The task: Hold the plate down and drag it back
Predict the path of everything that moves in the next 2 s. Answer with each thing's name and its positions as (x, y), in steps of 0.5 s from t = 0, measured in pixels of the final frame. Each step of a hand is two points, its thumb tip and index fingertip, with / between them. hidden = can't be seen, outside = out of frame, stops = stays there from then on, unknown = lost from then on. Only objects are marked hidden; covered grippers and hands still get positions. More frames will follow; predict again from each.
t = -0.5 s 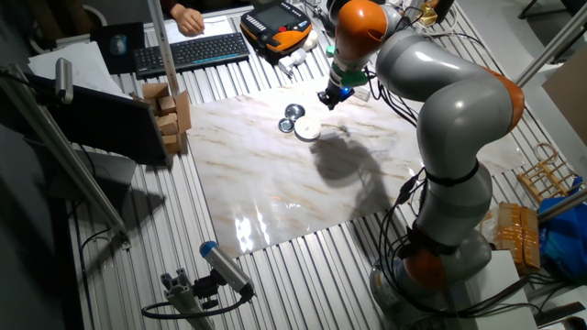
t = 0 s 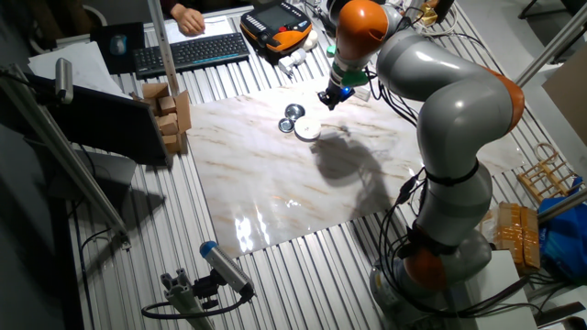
human hand: (201, 24)/(203, 30) (196, 22)/(197, 30) (204, 36)/(206, 45) stops

